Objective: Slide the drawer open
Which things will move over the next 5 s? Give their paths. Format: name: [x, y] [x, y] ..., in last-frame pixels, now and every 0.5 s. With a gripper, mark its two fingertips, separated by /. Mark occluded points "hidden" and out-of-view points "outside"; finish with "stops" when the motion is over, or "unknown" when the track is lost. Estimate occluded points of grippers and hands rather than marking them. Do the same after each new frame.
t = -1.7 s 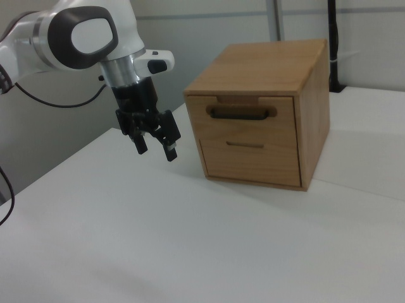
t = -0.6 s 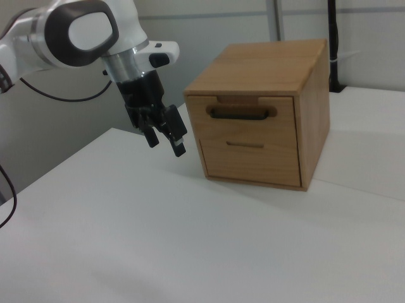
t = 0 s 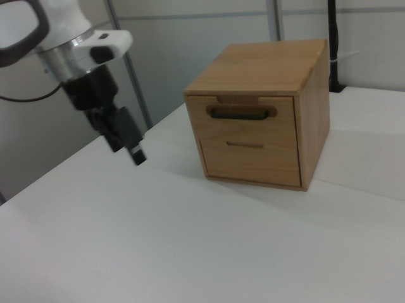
gripper: [143, 163]/[122, 152] [90, 187]/[88, 161] [75, 210]/[77, 181] [109, 198]/[123, 165] [169, 174]/[180, 142] [213, 146]/[216, 115] [231, 129]/[230, 99] [237, 132]/[235, 111] [237, 122]/[236, 116] [236, 123]/[236, 117] [232, 131]/[232, 124]

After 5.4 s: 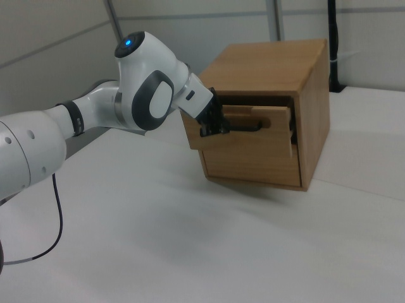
wooden drawer with black handle: [251, 110] [251, 110] [251, 110] [251, 111] [249, 114] [241, 126] [233, 138] [228, 145] stops
gripper: [230, 132]/[230, 126] [229, 136]/[230, 124] [231, 148]/[231, 121] [236, 145]/[236, 129] [237, 140]/[237, 135] [233, 145]/[233, 140] [217, 166]/[218, 162] [206, 174]/[208, 170] [204, 169]/[206, 163] [200, 165]/[202, 147] [197, 158]/[185, 143]

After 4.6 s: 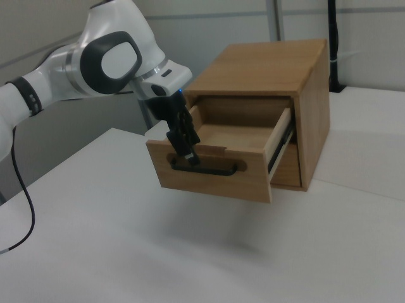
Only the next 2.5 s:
gripper: [200, 164]/[200, 145] [197, 160]/[183, 146] [190, 164]/[164, 159] [182, 163]/[152, 159] stops

